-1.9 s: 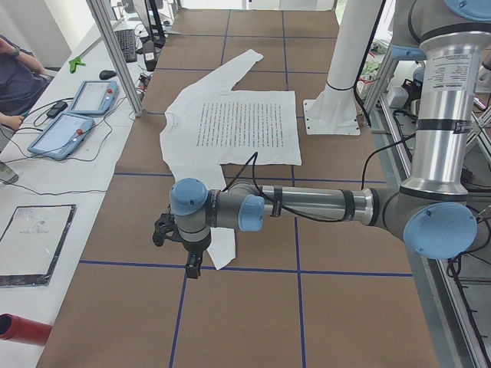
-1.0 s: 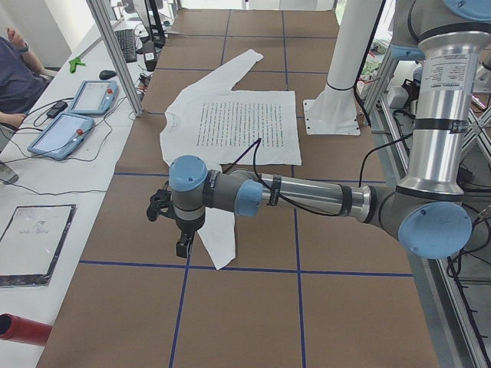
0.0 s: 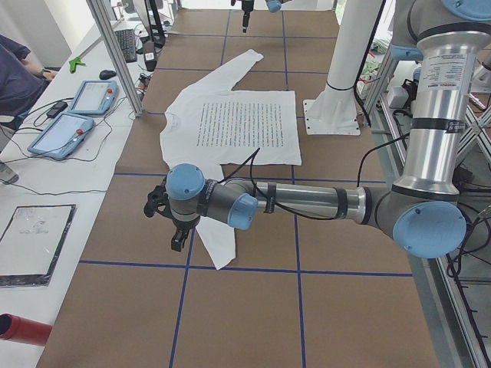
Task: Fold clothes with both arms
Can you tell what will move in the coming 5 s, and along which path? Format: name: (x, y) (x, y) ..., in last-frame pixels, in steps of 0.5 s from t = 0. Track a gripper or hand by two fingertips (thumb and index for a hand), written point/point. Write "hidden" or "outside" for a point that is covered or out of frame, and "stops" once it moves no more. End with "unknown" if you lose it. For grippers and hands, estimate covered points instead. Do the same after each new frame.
robot's right gripper: (245, 33)/(247, 28) (251, 48)/(251, 41) (252, 52)/(253, 46) (253, 55)/(253, 49) (254, 57)/(255, 51) (254, 56)/(254, 54) (253, 54)/(253, 53) (243, 47)/(243, 46) (220, 43)/(220, 43) (199, 63)/(199, 63) (205, 100)/(205, 100)

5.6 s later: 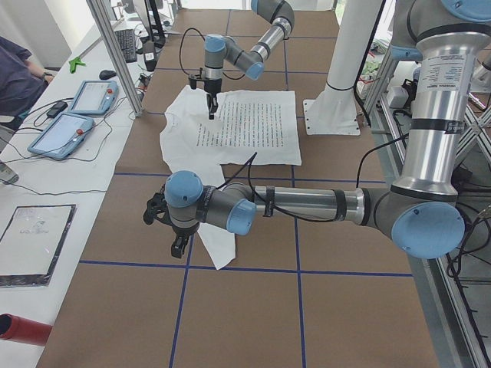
robot's left gripper: (181, 251)/(192, 226) (180, 253)/(192, 227) (176, 253)/(188, 228) (174, 252)/(186, 226) (173, 251)/(185, 225) (172, 255)/(183, 230) (191, 259)/(195, 233) (219, 260)/(215, 236) (232, 261)/(226, 239) (236, 263)/(231, 242) (237, 268)/(232, 248)
robot's right gripper: (212, 119)/(212, 119) (209, 123)/(208, 123) (208, 124)/(207, 123) (209, 127)/(209, 126) (212, 131)/(209, 125) (212, 122)/(212, 114) (209, 92)/(212, 83) (215, 63)/(215, 54) (221, 47)/(221, 39) stops

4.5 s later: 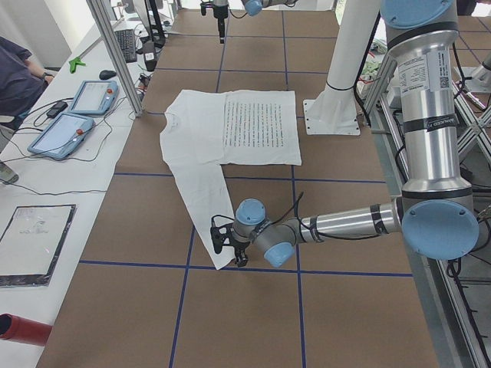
white long-sleeved shirt with black text: (222, 142) (222, 142) (222, 142) (222, 142) (222, 142) (222, 141) (222, 140) (224, 137) (226, 133) (228, 128) (229, 126)
robot's left gripper: (236, 262)/(231, 242) (237, 268)/(232, 248) (235, 265)/(232, 249) (233, 261)/(230, 247) (233, 261)/(230, 248) (231, 256)/(230, 253) (216, 237)/(216, 237) (190, 177)/(190, 176) (186, 114)/(186, 114) (204, 78)/(204, 77) (217, 74)/(217, 74)
robot's right gripper: (223, 44)/(222, 37) (223, 44)/(222, 36) (224, 43)/(223, 36) (224, 44)/(223, 36) (224, 44)/(223, 36) (224, 44)/(223, 36) (225, 44)/(224, 36) (228, 44)/(227, 36) (231, 40)/(231, 32) stops

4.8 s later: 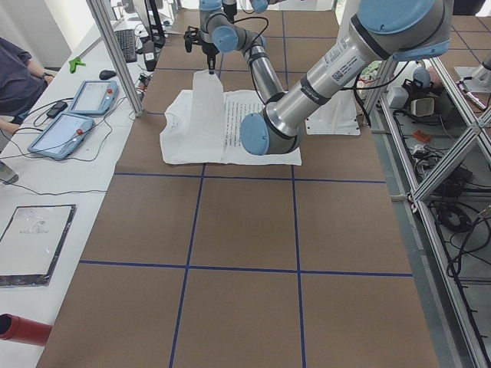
robot's left gripper: (212, 74)/(212, 74) (222, 73)/(222, 72) (218, 77)/(218, 76) (225, 83)/(225, 82) (227, 93)/(228, 82) (227, 107)/(229, 94) (236, 120)/(240, 107) (246, 137)/(249, 122) stops
robot's right gripper: (233, 39)/(233, 31) (233, 39)/(233, 31) (233, 40)/(233, 32) (232, 40)/(232, 32) (232, 40)/(232, 32) (231, 42)/(231, 34) (246, 57)/(247, 49) (274, 80)/(275, 71) (290, 88)/(290, 79) (292, 95)/(292, 86) (292, 96)/(292, 88)

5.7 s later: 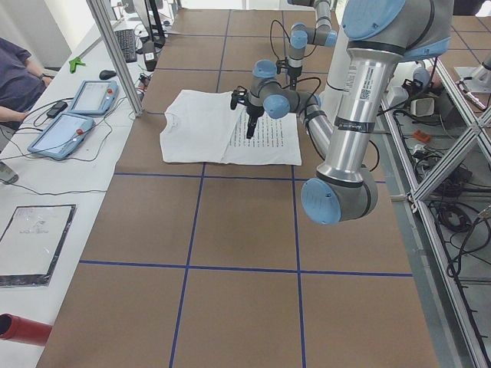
human hand on the left: (25, 114)/(23, 120) (26, 111)/(26, 115) (27, 109)/(30, 110) (27, 107)/(31, 108) (26, 108)/(31, 109) (25, 109)/(30, 110) (24, 109)/(29, 111) (23, 111)/(27, 114) (22, 113)/(25, 117) (20, 115)/(23, 120) (20, 117)/(21, 123)
robot's left gripper: (248, 138)/(251, 124) (248, 138)/(251, 123) (248, 140)/(251, 125) (257, 150)/(258, 135) (287, 163)/(283, 146) (301, 162)/(296, 149) (300, 165)/(295, 154) (299, 168)/(295, 158) (299, 165)/(296, 159) (298, 156)/(298, 156) (298, 149)/(298, 149)
robot's right gripper: (292, 97)/(292, 91) (291, 97)/(291, 92) (291, 94)/(291, 94) (289, 91)/(289, 91) (287, 90)/(287, 89) (286, 88)/(286, 88) (286, 88)/(286, 88) (286, 88)/(286, 88) (285, 88)/(285, 88) (284, 87)/(284, 87) (278, 79)/(278, 79)

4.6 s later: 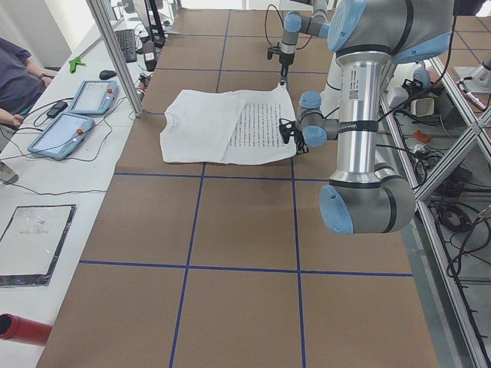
white long-sleeved shirt with black text: (229, 127) (222, 126) (216, 125) (209, 124) (203, 125) (201, 125) (199, 125) (197, 126) stops
robot's left gripper: (298, 154)/(298, 154) (296, 148)/(296, 148) (272, 135)/(272, 134) (234, 119)/(234, 118) (204, 126)/(203, 125) (183, 134)/(183, 133) (174, 143)/(174, 142) (166, 148)/(166, 147) (160, 152)/(160, 151) (158, 149)/(158, 148) (158, 151)/(157, 146)
robot's right gripper: (282, 86)/(282, 86) (277, 76)/(277, 76) (270, 67)/(270, 67) (254, 61)/(254, 61) (224, 61)/(225, 61) (197, 70)/(198, 70) (188, 77)/(188, 77) (187, 80)/(187, 80) stops

